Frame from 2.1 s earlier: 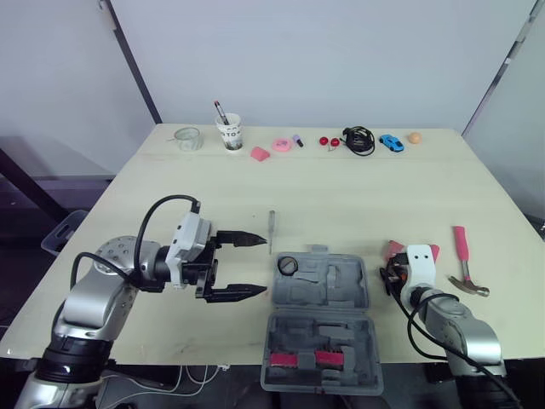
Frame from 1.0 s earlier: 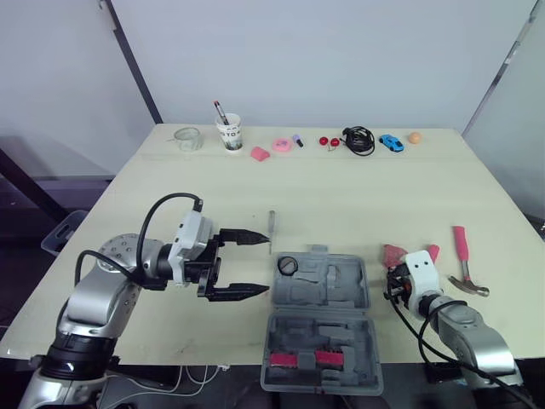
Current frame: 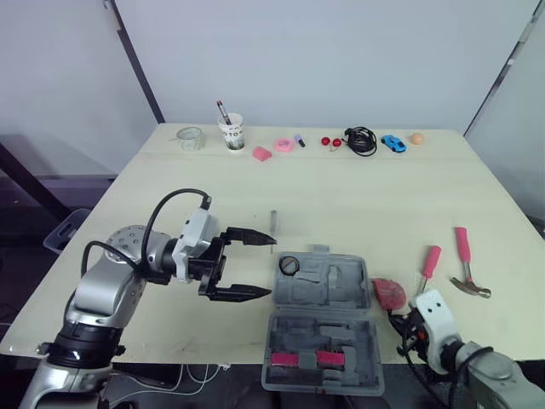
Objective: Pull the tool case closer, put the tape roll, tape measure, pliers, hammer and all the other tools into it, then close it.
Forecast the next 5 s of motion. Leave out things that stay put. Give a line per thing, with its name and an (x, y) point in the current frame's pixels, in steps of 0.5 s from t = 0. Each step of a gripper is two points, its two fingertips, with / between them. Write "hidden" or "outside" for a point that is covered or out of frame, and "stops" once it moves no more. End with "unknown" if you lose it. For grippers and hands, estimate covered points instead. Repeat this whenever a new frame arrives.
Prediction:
pink tape measure: (389, 294) (388, 313) (389, 318) (389, 318) (390, 318) (390, 318) (390, 318) (390, 318) (388, 317) (412, 303) (396, 273)
left gripper: (277, 242)/(272, 291) (273, 249)/(265, 298) (271, 254)/(261, 303) (268, 256)/(259, 307) (266, 258)/(257, 310) (264, 260)/(255, 313) (264, 263)/(255, 316) (264, 264)/(255, 317) (264, 264)/(255, 317) (267, 263)/(257, 316) (265, 253)/(261, 302)
right gripper: (389, 314)/(393, 313) (388, 335)/(392, 332) (389, 348)/(397, 339) (392, 342)/(396, 322) (395, 337)/(394, 304) (397, 333)/(392, 291) (393, 336)/(387, 296) (391, 337)/(384, 299) (390, 334)/(385, 301) (410, 320)/(408, 289) (394, 288)/(395, 258)

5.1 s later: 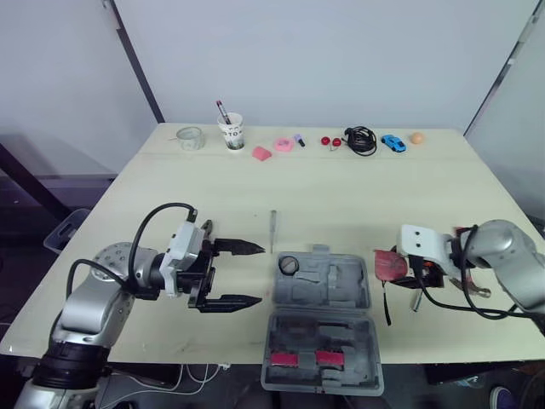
pink tape measure: (391, 266) (375, 268) (359, 270) (349, 271) stops
left gripper: (265, 251)/(262, 299) (260, 251)/(259, 298) (256, 251)/(256, 297) (253, 252)/(255, 297) (254, 251)/(255, 297) (254, 250)/(255, 296) (252, 251)/(254, 296) (241, 249)/(248, 289) (197, 263)/(219, 286) (162, 277)/(191, 291) (160, 262)/(192, 273)
right gripper: (389, 281)/(391, 251) (374, 283)/(375, 253) (359, 285)/(359, 256) (353, 284)/(354, 254) (353, 272)/(356, 250) (347, 263)/(348, 256) (346, 268)/(348, 262) (353, 266)/(355, 260) (401, 272)/(418, 264) (438, 299)/(471, 285) (422, 299)/(449, 277)

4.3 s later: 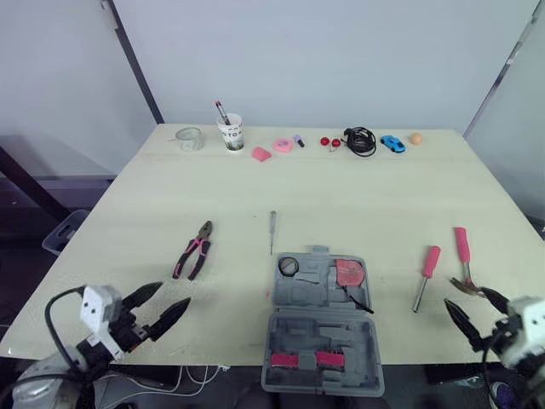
pink and black pliers: (195, 251) (195, 251) (195, 251) (196, 250) (197, 250) (198, 250) (198, 250) (214, 251) (256, 253) (298, 255) (317, 255)
left gripper: (163, 283)/(191, 298) (161, 268)/(192, 280) (160, 253)/(192, 262) (169, 248)/(202, 254) (182, 244)/(214, 249) (190, 242)/(220, 245) (192, 241)/(216, 244) (212, 242)/(227, 248) (256, 244)/(264, 257) (300, 246)/(301, 267) (321, 246)/(319, 271)
right gripper: (445, 299)/(480, 288) (428, 299)/(458, 280) (412, 298)/(435, 272) (392, 293)/(410, 261) (370, 287)/(383, 249) (357, 284)/(366, 243) (355, 286)/(364, 244) (352, 284)/(361, 242) (347, 278)/(355, 239) (342, 272)/(350, 236) (338, 269)/(344, 239)

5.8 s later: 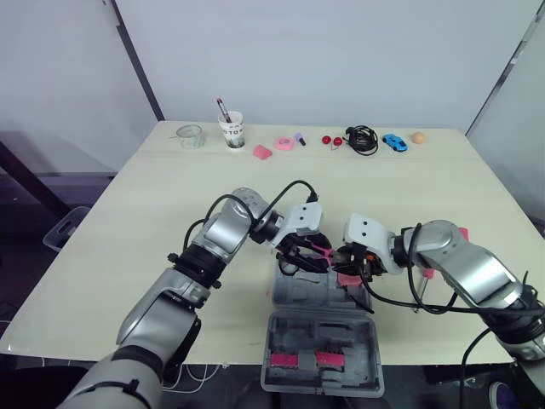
pink and black pliers: (324, 254) (336, 257) (399, 246) (372, 261) (346, 275) (319, 290) (313, 290) stops
left gripper: (330, 246)/(327, 271) (322, 235)/(319, 268) (275, 228)/(276, 263) (263, 236)/(262, 274) (252, 245)/(249, 285) (240, 254)/(235, 296) (243, 257)/(237, 299) (244, 259)/(238, 301) (245, 260)/(238, 302) (245, 261)/(238, 303) (234, 260)/(235, 298)
right gripper: (333, 267)/(336, 251) (347, 272)/(351, 256) (409, 264)/(414, 251) (384, 275)/(388, 262) (360, 286)/(362, 274) (336, 297)/(336, 285) (330, 297)/(330, 285) (319, 289)/(321, 277) (307, 279)/(311, 267) (310, 284)/(312, 279) (337, 274)/(340, 269)

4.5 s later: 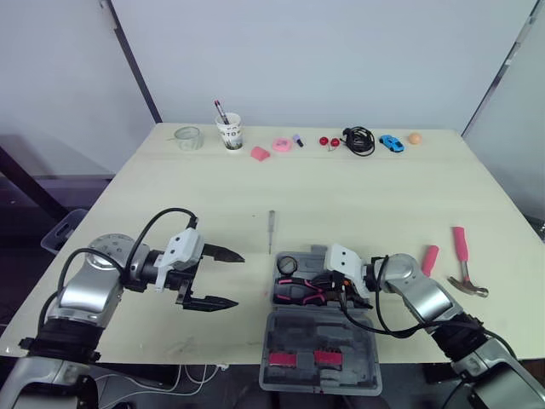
left gripper: (245, 261)/(238, 303) (234, 260)/(235, 298) (223, 259)/(231, 294) (209, 263)/(223, 294) (190, 273)/(208, 302) (172, 284)/(193, 310) (224, 281)/(229, 319) (243, 303)/(243, 321) (252, 309)/(252, 320) (260, 314)/(261, 318) (268, 312)/(268, 315)
right gripper: (310, 284)/(312, 279) (337, 274)/(340, 269) (364, 264)/(367, 259) (393, 268)/(401, 262) (423, 294)/(444, 283) (454, 320)/(486, 305) (401, 313)/(417, 279) (385, 315)/(388, 303) (373, 315)/(375, 308) (363, 315)/(365, 312) (364, 315)/(366, 312)

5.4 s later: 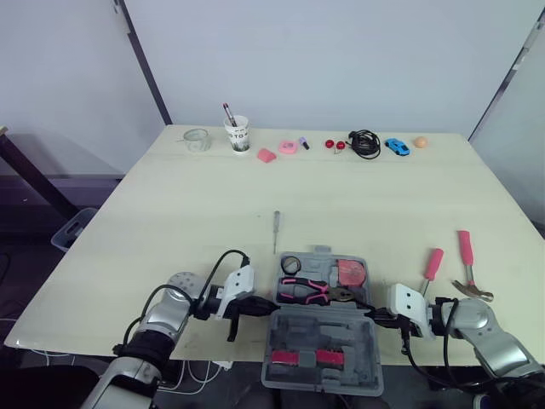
pink tape measure: (351, 273) (353, 270) (353, 259) (353, 251) (353, 247) stops
pink and black pliers: (313, 292) (316, 289) (318, 278) (318, 269) (318, 263) stops
gray tool case: (323, 323) (326, 318) (330, 305) (327, 294) (325, 287) stops
black tape roll: (290, 265) (293, 262) (295, 254) (296, 245) stops
left gripper: (280, 306)/(278, 309) (283, 303)/(281, 306) (288, 293)/(286, 297) (287, 282)/(285, 286) (286, 274)/(284, 278) stops
right gripper: (364, 315)/(366, 312) (366, 311)/(368, 307) (367, 297)/(369, 294) (365, 290)/(367, 286) (363, 285)/(364, 281) stops

